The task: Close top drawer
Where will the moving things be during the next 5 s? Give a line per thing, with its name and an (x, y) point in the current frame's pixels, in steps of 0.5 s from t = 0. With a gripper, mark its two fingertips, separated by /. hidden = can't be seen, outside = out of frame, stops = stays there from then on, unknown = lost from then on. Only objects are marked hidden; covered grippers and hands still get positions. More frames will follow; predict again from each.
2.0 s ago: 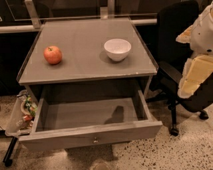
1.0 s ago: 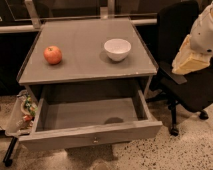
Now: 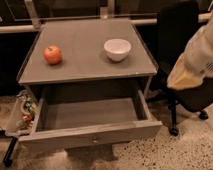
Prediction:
gray wooden top drawer: (92, 113) (92, 113) (92, 113) (92, 113) (92, 113) (92, 113) (92, 112) (92, 111) (92, 110) (92, 110) (92, 107)
robot gripper with yellow fingers: (168, 82)/(169, 86) (156, 118)/(157, 122) (152, 135)/(154, 139) (146, 142)/(147, 146) (132, 150)/(133, 154) (124, 145)/(125, 148) (120, 139)/(121, 142) (119, 135)/(119, 139) (119, 134)/(119, 139) (120, 131)/(117, 148) (121, 126)/(116, 152)

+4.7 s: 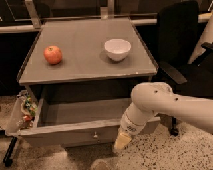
gray wooden top drawer: (92, 110) (92, 106) (92, 103) (92, 103) (92, 103) (92, 103) (92, 103) (91, 102) (91, 100) (91, 98) (91, 95)
robot gripper with yellow fingers: (120, 130)/(116, 151) (121, 124)/(117, 152) (122, 119)/(117, 153) (120, 123)/(118, 145) (118, 129)/(118, 139) (116, 131)/(117, 133) (113, 124)/(114, 126) (112, 121)/(113, 124) (112, 119)/(113, 122) (113, 114)/(111, 128) (114, 109)/(110, 134)

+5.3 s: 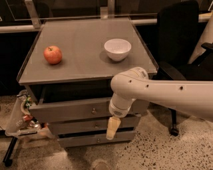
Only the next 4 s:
robot gripper with yellow fingers: (114, 105)/(109, 138) (114, 106)/(110, 136) (113, 111)/(111, 129) (112, 118)/(113, 121) (112, 113)/(113, 115) (112, 108)/(113, 110) (112, 107)/(112, 109) (113, 104)/(112, 113) (113, 101)/(111, 117)

